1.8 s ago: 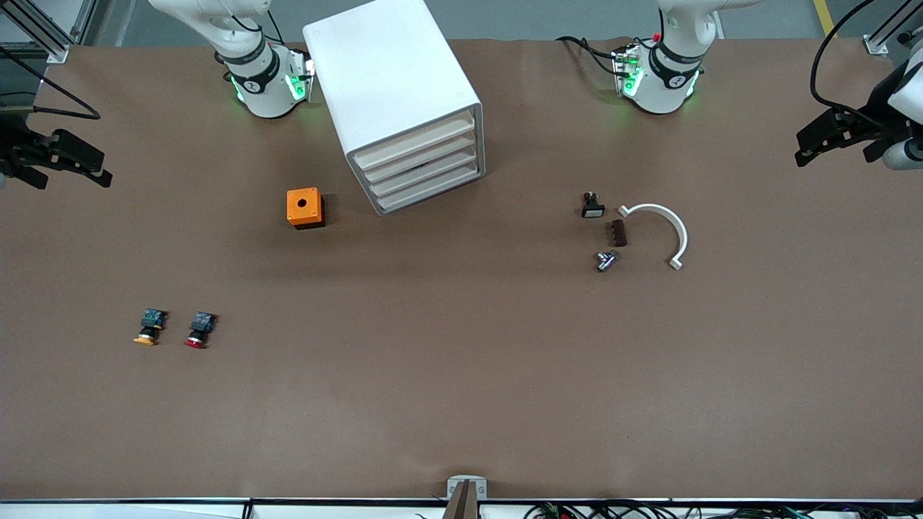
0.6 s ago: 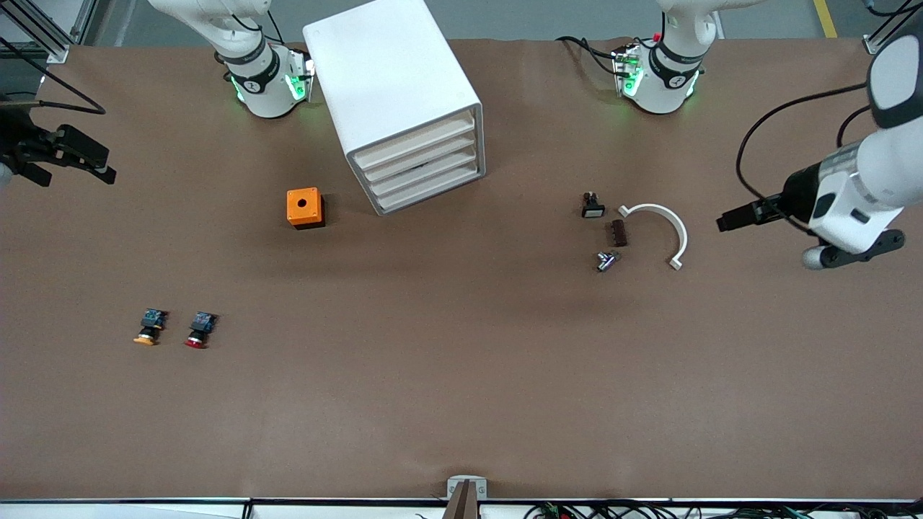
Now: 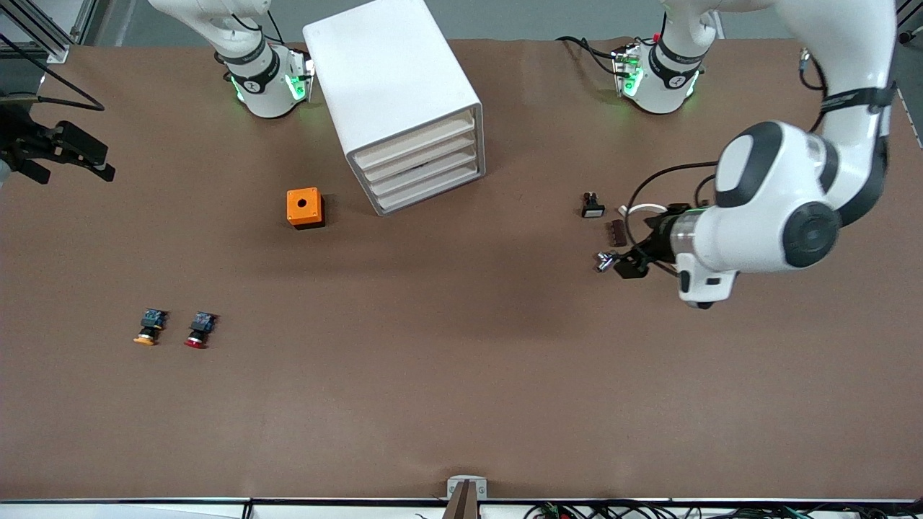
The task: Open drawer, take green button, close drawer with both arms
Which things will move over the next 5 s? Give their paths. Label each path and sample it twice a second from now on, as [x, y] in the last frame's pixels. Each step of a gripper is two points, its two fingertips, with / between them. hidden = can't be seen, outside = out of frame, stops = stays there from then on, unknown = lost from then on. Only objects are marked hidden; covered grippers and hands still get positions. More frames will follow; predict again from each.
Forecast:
white drawer: [407, 138] [407, 138] [407, 138] [407, 138] [407, 138] [407, 138] [418, 163] [428, 182] [434, 194] [438, 202] [438, 202]
green push button: hidden hidden hidden hidden hidden hidden [428, 203] [432, 211] [438, 222] [443, 231] [443, 231]
robot's left gripper: [614, 259]/[644, 225] [550, 253]/[564, 212] [504, 225]/[508, 187] [478, 199]/[476, 174] [451, 183]/[448, 164] [439, 170]/[438, 164] [449, 192]/[448, 187] [473, 237]/[472, 232] [501, 280]/[495, 253] [574, 319]/[567, 280] [594, 333]/[601, 291]
robot's right gripper: [51, 179]/[111, 176] [49, 178]/[109, 176] [49, 178]/[109, 176] [50, 179]/[109, 176] [50, 179]/[110, 177] [52, 179]/[111, 177] [52, 179]/[111, 177] [50, 179]/[110, 177] [93, 230]/[145, 229] [154, 230]/[199, 245] [306, 203]/[338, 236]

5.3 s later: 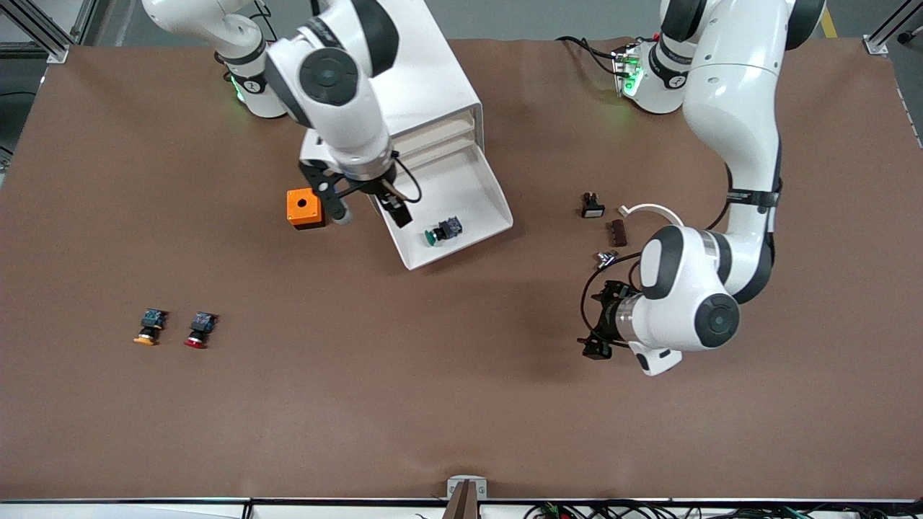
white drawer: [438, 202] [438, 202] [438, 202] [438, 202] [437, 199] [430, 186] [423, 172] [413, 151] [407, 138] stops
green push button: [443, 231] [443, 231] [443, 231] [443, 231] [433, 237] [377, 259] [321, 281] [277, 304] [256, 318] [247, 322] [238, 325]
robot's left gripper: [581, 340]/[594, 300] [546, 329]/[568, 297] [505, 315]/[531, 287] [477, 289]/[502, 263] [467, 276]/[491, 249] [463, 270]/[487, 242] [447, 252]/[470, 223] [425, 220]/[446, 192] [419, 209]/[439, 179] [465, 263]/[484, 229] [582, 300]/[602, 260]
robot's right gripper: [377, 186]/[401, 221] [419, 204]/[437, 237] [429, 213]/[445, 246] [429, 214]/[445, 247] [440, 223]/[447, 237] [422, 232]/[433, 245] [323, 266]/[338, 276] [264, 299]/[280, 305] [251, 311]/[266, 316] [238, 314]/[252, 320] [229, 318]/[243, 323]

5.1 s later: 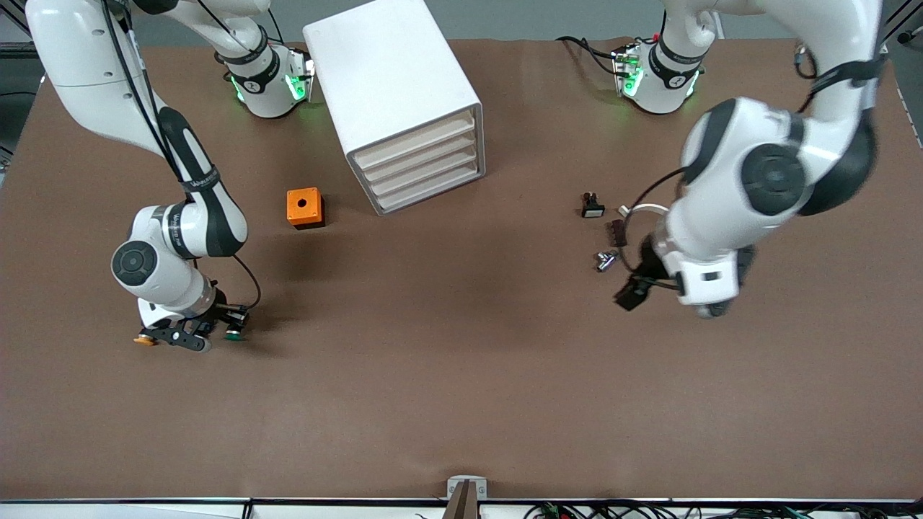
robot's left gripper: [618, 298]/[642, 259] [733, 265]/[771, 233] [795, 204]/[853, 190] [814, 173]/[878, 165] [811, 164]/[874, 156] [810, 163]/[874, 156] [808, 161]/[871, 158] [787, 150]/[850, 148] stops
robot's right gripper: [226, 319]/[241, 324] [229, 322]/[243, 327] [240, 323]/[256, 328] [208, 323]/[245, 331] [105, 277]/[154, 283] [51, 233]/[107, 238] [29, 229]/[88, 232] [15, 189]/[79, 191] [24, 190]/[86, 191] [44, 172]/[104, 172] [44, 173]/[103, 175]

